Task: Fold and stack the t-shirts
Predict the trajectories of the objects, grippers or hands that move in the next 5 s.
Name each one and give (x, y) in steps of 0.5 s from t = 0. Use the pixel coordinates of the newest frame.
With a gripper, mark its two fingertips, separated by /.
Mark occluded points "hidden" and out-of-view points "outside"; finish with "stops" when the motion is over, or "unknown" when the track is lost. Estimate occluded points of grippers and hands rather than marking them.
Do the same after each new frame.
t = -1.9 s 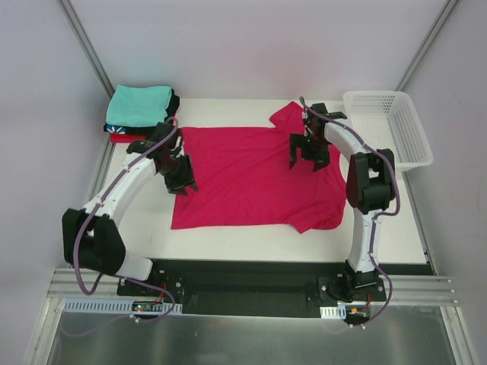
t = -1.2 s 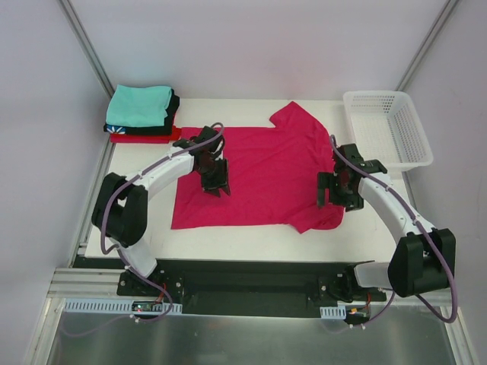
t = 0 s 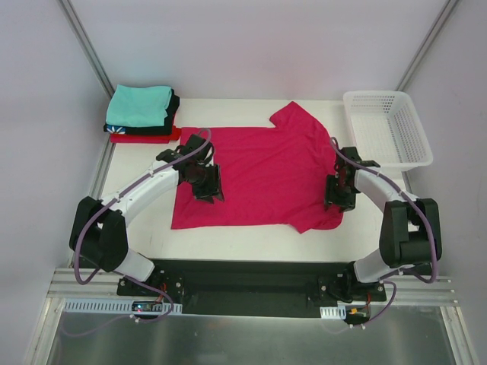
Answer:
robot's left gripper: (215, 201)/(223, 199) (214, 201)/(223, 200) (214, 202)/(223, 200) (213, 204)/(221, 202) (213, 205)/(222, 204) (214, 205)/(223, 203) (212, 208)/(221, 206) (212, 209)/(221, 207) (215, 189)/(223, 187) (213, 174)/(221, 171) (213, 168)/(220, 164)
robot's right gripper: (327, 209)/(339, 211) (330, 211)/(336, 212) (334, 212)/(334, 212) (330, 220)/(330, 220) (323, 233)/(323, 233) (324, 245)/(324, 245) (311, 260)/(327, 256) (298, 223)/(320, 220) (292, 185)/(313, 187) (290, 170)/(310, 174) (294, 168)/(315, 171)

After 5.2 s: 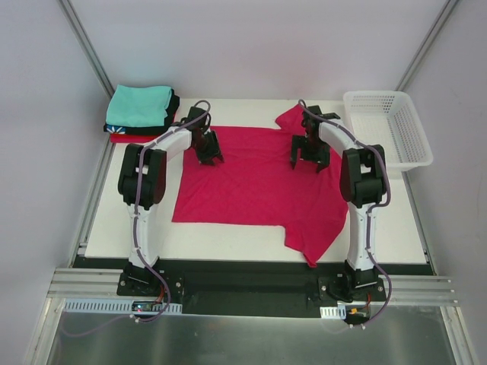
robot's left gripper: (214, 163)/(222, 160) (209, 157)/(217, 154) (199, 156)/(219, 148) (199, 154)/(220, 147) (194, 191)/(218, 186) (191, 187)/(216, 182) (190, 189)/(215, 184) (190, 189)/(215, 183) (190, 189)/(215, 184) (190, 189)/(215, 184) (194, 192)/(218, 187)
robot's right gripper: (295, 168)/(317, 171) (295, 158)/(317, 162) (294, 151)/(316, 155) (291, 148)/(311, 153) (285, 209)/(304, 204) (276, 235)/(295, 229) (266, 236)/(285, 230) (261, 235)/(280, 231) (252, 246)/(272, 240) (261, 217)/(284, 214) (301, 193)/(323, 196)

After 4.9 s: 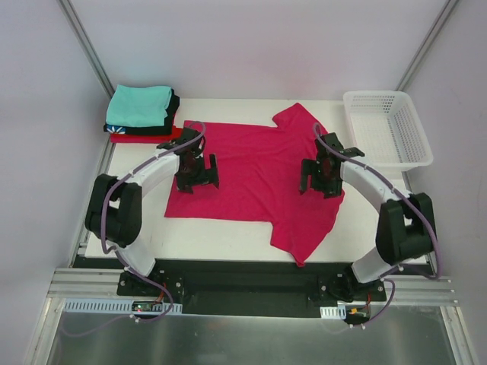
robot's left gripper: (194, 192)/(218, 187) (199, 190)/(222, 184) (198, 192)/(222, 186) (196, 196)/(221, 191) (194, 201)/(219, 196) stops
robot's right gripper: (301, 193)/(323, 196) (301, 184)/(323, 188) (307, 182)/(329, 187) (297, 178)/(323, 176) (308, 234)/(333, 231) (302, 265)/(323, 257) (295, 264)/(312, 252) (292, 270)/(309, 260) (297, 265)/(314, 258) (294, 264)/(308, 258) (298, 261)/(309, 257)

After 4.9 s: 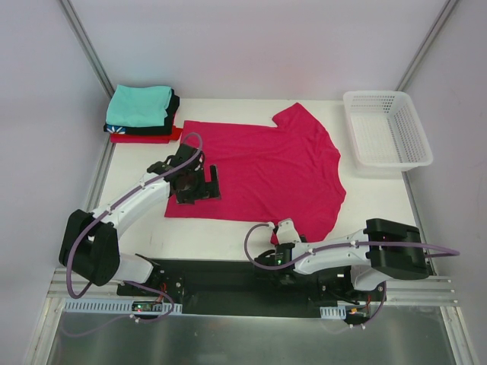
robot's left gripper: (195, 201)/(220, 197) (195, 202)/(220, 198) (194, 203)/(220, 198) (186, 212)/(212, 206) (168, 212)/(189, 199) (167, 220)/(181, 208) (163, 222)/(176, 210) (165, 222)/(175, 212) (165, 215)/(170, 210) (169, 212)/(169, 211) (167, 207)/(167, 206)
robot's right gripper: (298, 261)/(309, 257) (301, 261)/(305, 260) (304, 261)/(304, 261) (310, 252)/(310, 252) (321, 247)/(321, 247) (322, 247)/(322, 247) (323, 247)/(323, 247) (322, 248)/(322, 248) (322, 249)/(322, 249) (323, 242)/(323, 242) (332, 225)/(332, 225)

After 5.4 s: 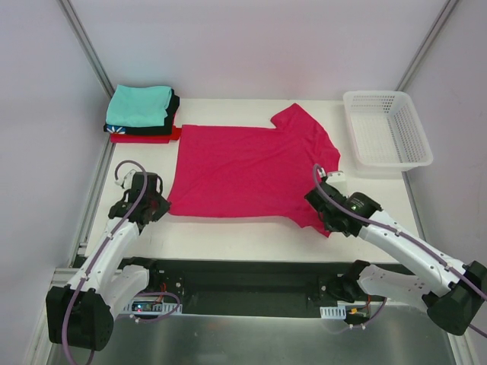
robot's left gripper: (165, 207)/(166, 207) (165, 202)/(165, 202) (166, 189)/(166, 189) (166, 189)/(167, 189) (166, 187)/(166, 186) (166, 186)/(167, 185) (169, 179)/(169, 178) (169, 177)/(170, 177) (169, 182)/(169, 182) (167, 188)/(168, 188) (167, 193)/(167, 193)
robot's right gripper: (337, 221)/(337, 221) (334, 210)/(334, 210) (334, 194)/(334, 194) (326, 181)/(326, 181) (326, 169)/(326, 169) (327, 158)/(327, 158) (323, 158)/(323, 158) (323, 160)/(323, 160) (329, 179)/(329, 179) (327, 187)/(327, 187) (330, 197)/(330, 197)

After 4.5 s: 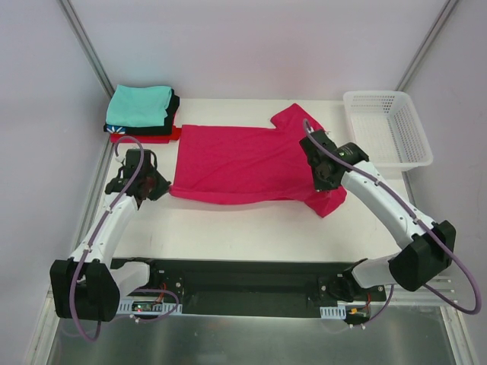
robot's left gripper: (167, 188)/(168, 187) (167, 193)/(167, 193) (167, 194)/(167, 194) (168, 197)/(168, 197) (159, 199)/(159, 199) (159, 198)/(160, 198) (164, 190)/(164, 190) (166, 184)/(166, 183) (167, 179)/(168, 179) (172, 173)/(172, 173) (173, 171)/(174, 170)
robot's right gripper: (327, 187)/(327, 187) (330, 197)/(330, 197) (328, 195)/(328, 195) (327, 185)/(327, 185) (323, 177)/(323, 177) (321, 176)/(321, 176) (320, 172)/(320, 172) (322, 165)/(322, 165) (322, 158)/(322, 158) (316, 161)/(316, 161) (315, 158)/(315, 157)

